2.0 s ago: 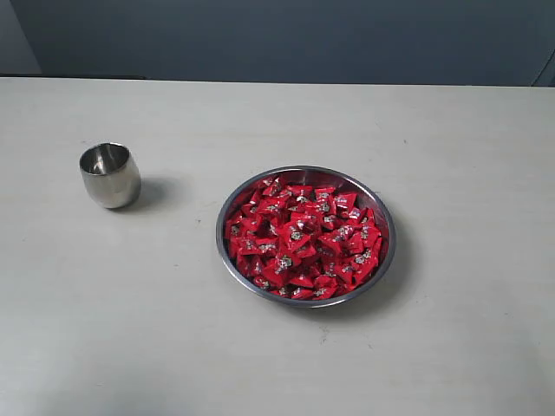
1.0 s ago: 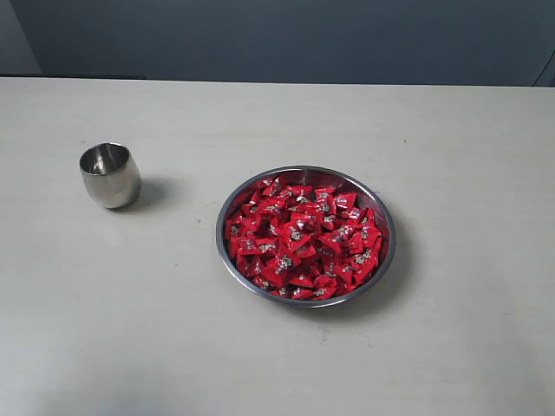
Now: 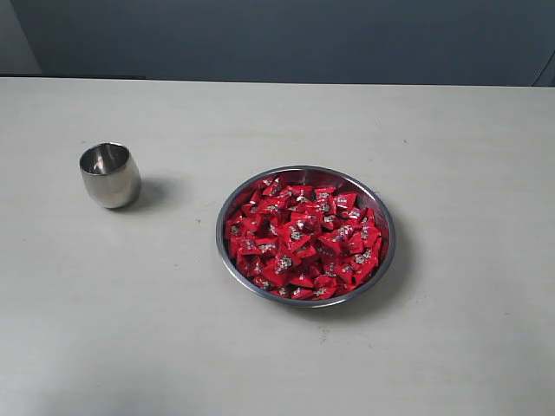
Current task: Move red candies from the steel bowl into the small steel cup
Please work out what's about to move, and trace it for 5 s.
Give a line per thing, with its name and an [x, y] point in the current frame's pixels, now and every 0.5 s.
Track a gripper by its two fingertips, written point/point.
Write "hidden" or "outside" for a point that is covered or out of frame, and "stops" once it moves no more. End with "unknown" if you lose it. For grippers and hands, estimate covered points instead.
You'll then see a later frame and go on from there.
robot's right gripper: outside outside outside outside [398, 70]/[398, 70] [343, 169]/[343, 169] [327, 196]/[351, 184] [315, 258]/[335, 238] [317, 247]/[336, 226] [316, 258]/[333, 234] [321, 262]/[337, 238]

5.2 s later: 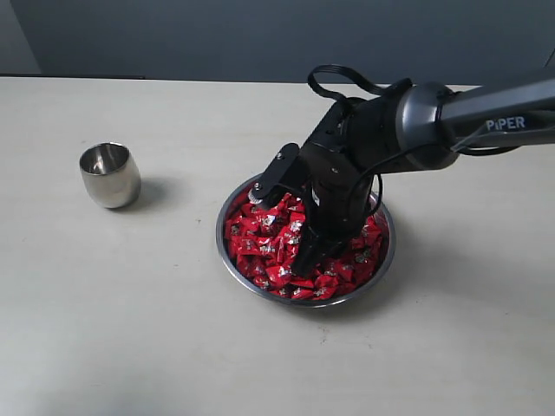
robot's right gripper: [323, 258]/[339, 234] [324, 255]/[339, 232] [329, 246]/[336, 236] [317, 194]/[327, 185] [296, 142]/[308, 137] [218, 125]/[228, 121] [92, 138]/[103, 134] [88, 140]/[99, 136] [80, 150]/[92, 147] [75, 152]/[100, 145] [74, 139]/[100, 132]

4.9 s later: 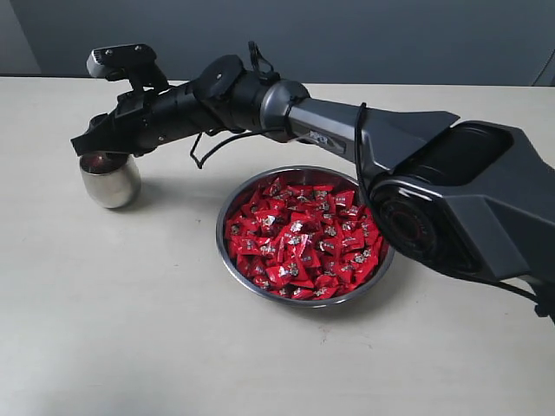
robot's right gripper: [73, 146]/[99, 139] [115, 82]/[116, 82] [227, 77]/[227, 77] [303, 141]/[303, 141] [289, 185]/[289, 185] [275, 184]/[275, 184] [272, 198]/[272, 198] [262, 193]/[284, 179] [258, 180]/[275, 168] [263, 201]/[279, 189] [265, 218]/[281, 206]

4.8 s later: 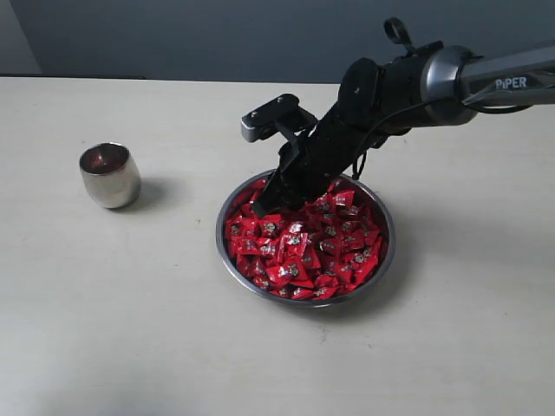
red wrapped candy: hidden hidden hidden hidden hidden [264, 125] [194, 122] [124, 119] [102, 135] [99, 144] hidden
robot's right gripper: [264, 214]/[280, 202] [270, 223]/[286, 211] [278, 217]/[279, 216] [275, 196]/[276, 196] [292, 165]/[292, 165] [277, 108]/[277, 108] [176, 83]/[177, 83] [113, 103]/[113, 103] [94, 132]/[95, 132] [96, 133]/[96, 133] [94, 138]/[94, 137]

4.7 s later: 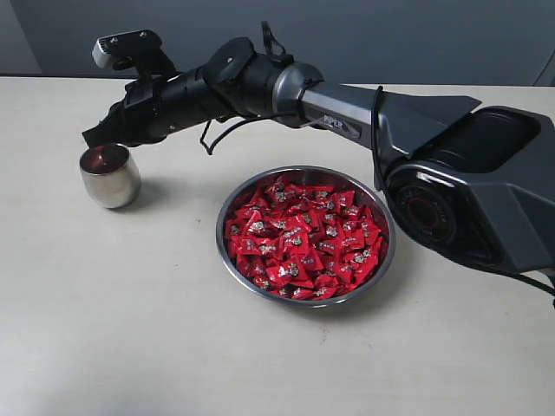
robot's right gripper: [96, 134]/[96, 134] [94, 139]/[94, 139] [81, 142]/[108, 133] [94, 103]/[94, 102] [176, 116]/[176, 116] [275, 141]/[275, 141] [307, 147]/[307, 147] [274, 167]/[274, 167] [248, 198]/[248, 198] [247, 222]/[263, 204] [241, 222]/[258, 207]

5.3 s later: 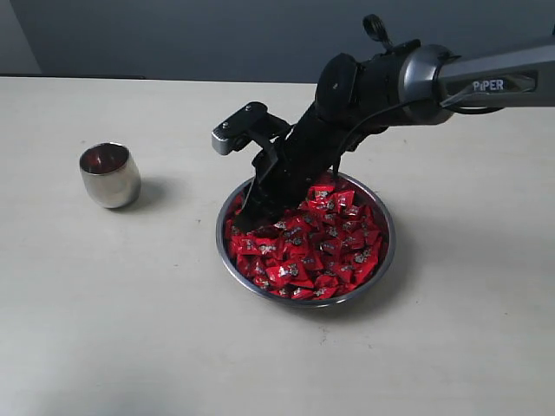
red wrapped candy: [263, 229] hidden [267, 230] [268, 225] [273, 191] [273, 155] [183, 105] [128, 130] [99, 145] [98, 146] hidden
robot's right gripper: [239, 230]/[255, 214] [240, 236]/[256, 220] [247, 230]/[251, 227] [249, 229]/[249, 228] [251, 192]/[251, 192] [261, 152]/[261, 152] [155, 90]/[156, 90] [82, 117]/[82, 117] [77, 131]/[78, 131] [77, 129]/[77, 129] [66, 137]/[86, 128]

